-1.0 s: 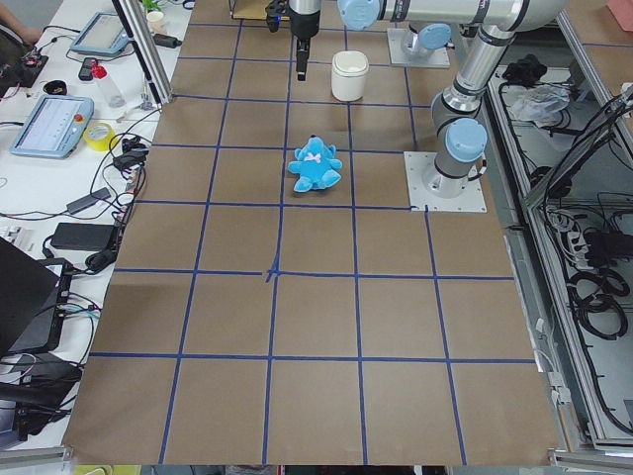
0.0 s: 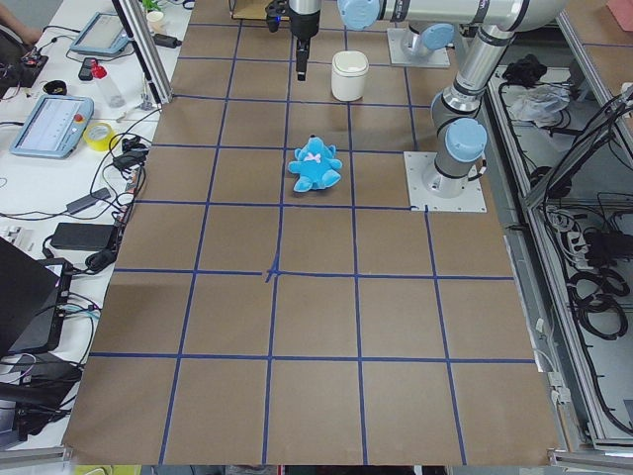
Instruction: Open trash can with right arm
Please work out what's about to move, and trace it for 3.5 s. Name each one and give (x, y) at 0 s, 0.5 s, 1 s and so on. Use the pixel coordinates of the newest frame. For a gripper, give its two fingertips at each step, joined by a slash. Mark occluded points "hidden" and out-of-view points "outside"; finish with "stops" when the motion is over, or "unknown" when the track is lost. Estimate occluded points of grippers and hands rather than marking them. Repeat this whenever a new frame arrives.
right black gripper: outside outside (345, 50)/(345, 49) (341, 43)/(341, 42) (334, 30)/(334, 29) (326, 17)/(326, 16) outside outside

